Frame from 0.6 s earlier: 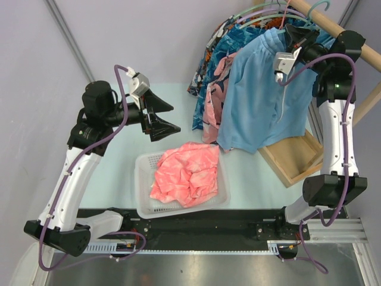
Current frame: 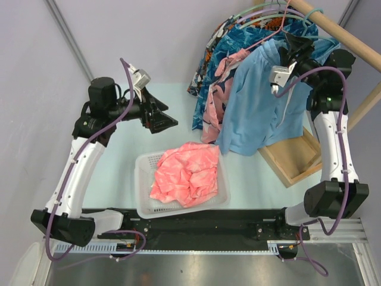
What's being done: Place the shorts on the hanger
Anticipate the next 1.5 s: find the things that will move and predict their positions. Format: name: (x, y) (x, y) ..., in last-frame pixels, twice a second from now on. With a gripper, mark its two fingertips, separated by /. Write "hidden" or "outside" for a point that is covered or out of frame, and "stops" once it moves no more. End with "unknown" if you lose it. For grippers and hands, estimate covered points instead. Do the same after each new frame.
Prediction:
robot's left gripper: (169, 108)/(178, 121) (154, 103)/(166, 111) (137, 118)/(155, 125) (124, 145)/(144, 153)
robot's right gripper: (280, 47)/(284, 35) (287, 59)/(298, 41) (249, 113)/(268, 91) (233, 145)/(250, 131)

